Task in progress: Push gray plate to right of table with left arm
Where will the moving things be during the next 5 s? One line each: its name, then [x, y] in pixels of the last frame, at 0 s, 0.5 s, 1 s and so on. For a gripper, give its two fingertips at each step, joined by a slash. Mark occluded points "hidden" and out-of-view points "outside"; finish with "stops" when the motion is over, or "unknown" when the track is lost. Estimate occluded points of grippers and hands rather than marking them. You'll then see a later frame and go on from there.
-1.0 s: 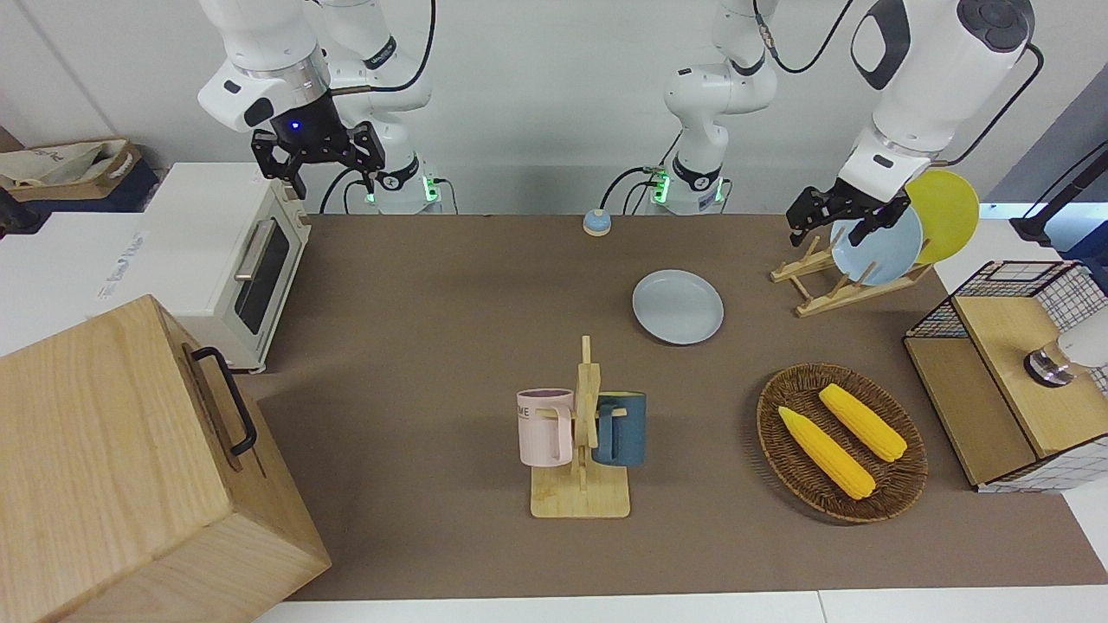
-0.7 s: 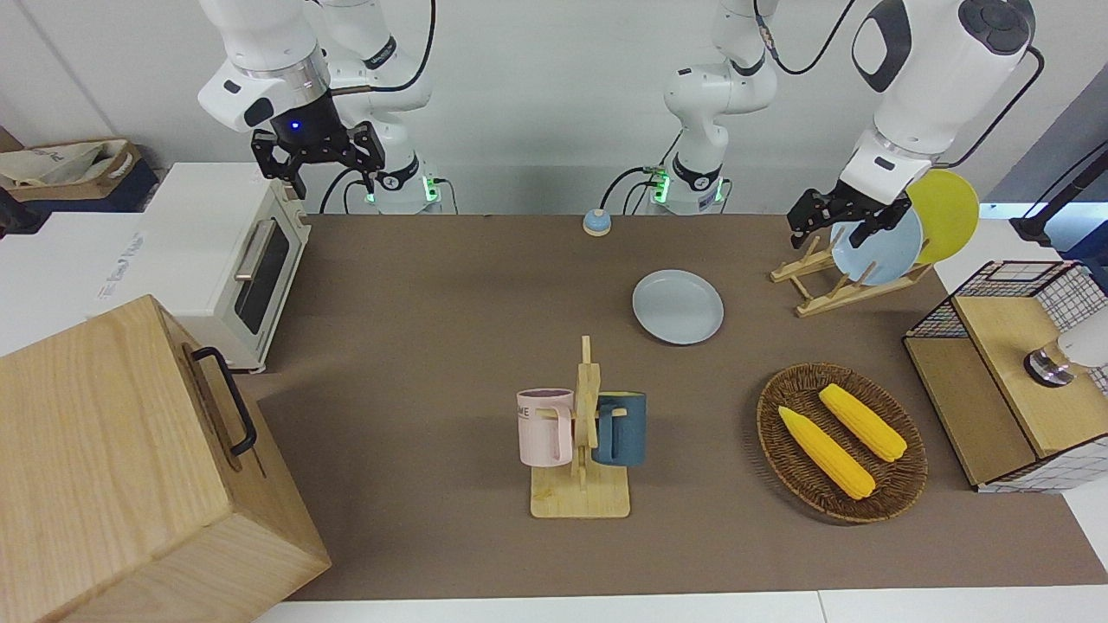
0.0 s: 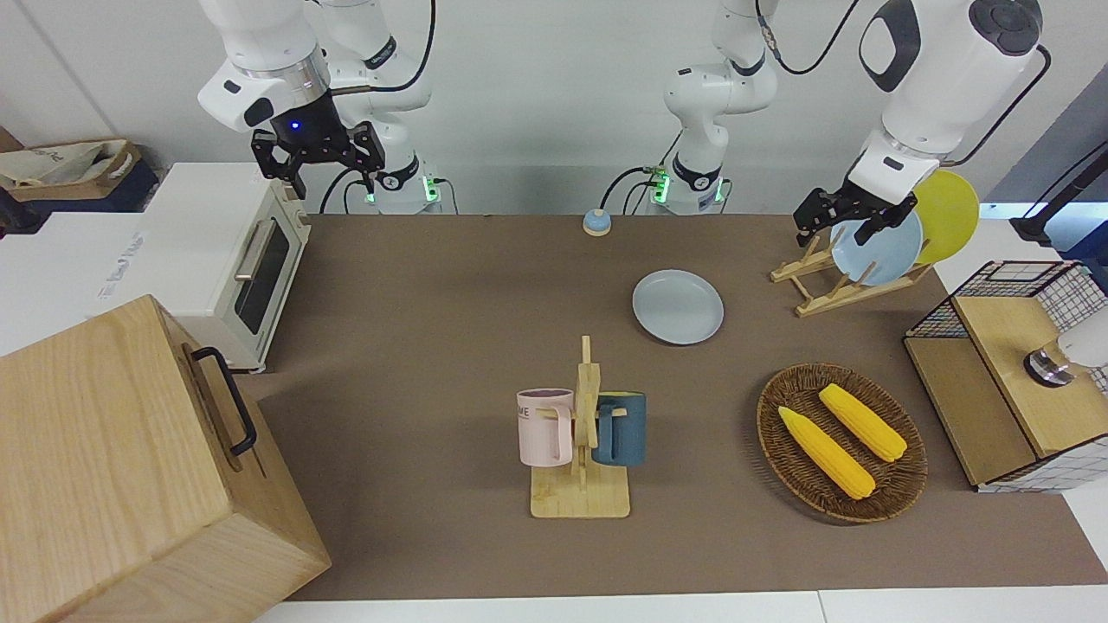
gray plate: [677, 306] [677, 306] [677, 306] [677, 306] [677, 306] [677, 306] [677, 306] [678, 305] [680, 305] [662, 307] [618, 309]
robot's left gripper: [803, 242]/[856, 240] [790, 236]/[841, 234] [762, 238]/[809, 235] [741, 266]/[783, 264] [723, 284]/[763, 282] [704, 298]/[743, 297] [704, 299]/[741, 298] [710, 302]/[730, 302] [717, 304]/[719, 304] [708, 306]/[709, 306] [655, 308]/[657, 308]

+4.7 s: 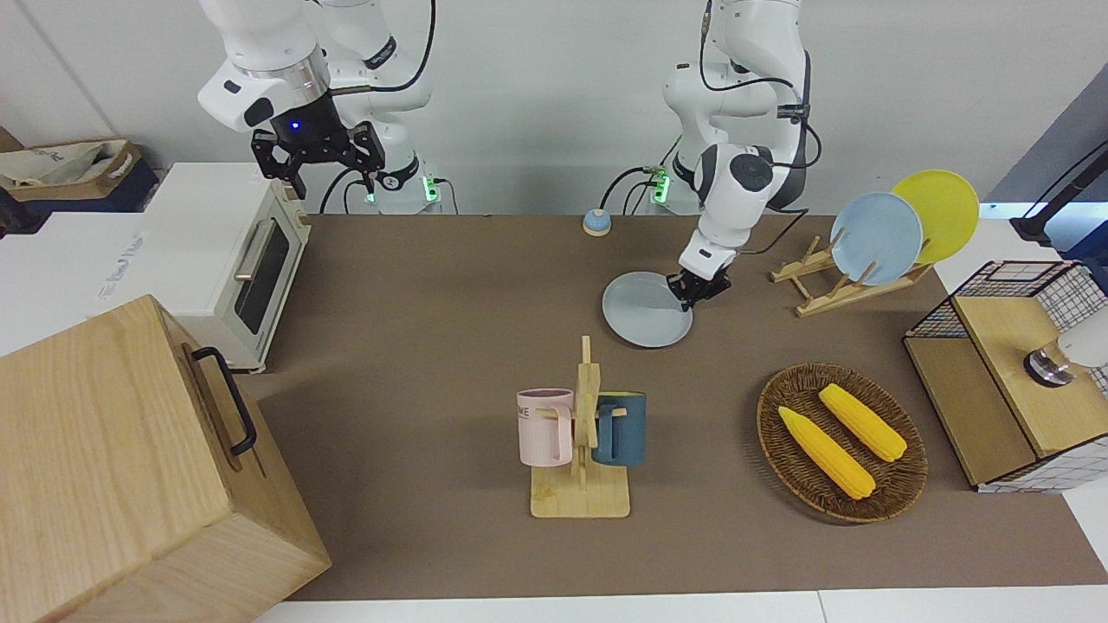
gray plate: [648, 310] [592, 308] [537, 306] [491, 305] [480, 306] [469, 308] stops
robot's left gripper: [684, 308]/[685, 308] [629, 307]/[630, 307] [576, 303]/[577, 303] [530, 299]/[531, 299] [511, 303]/[512, 302] [509, 303]/[519, 302] [525, 303]/[567, 298] [598, 284]/[642, 281] [697, 265]/[743, 264] [760, 251]/[808, 250] [778, 231]/[829, 230]

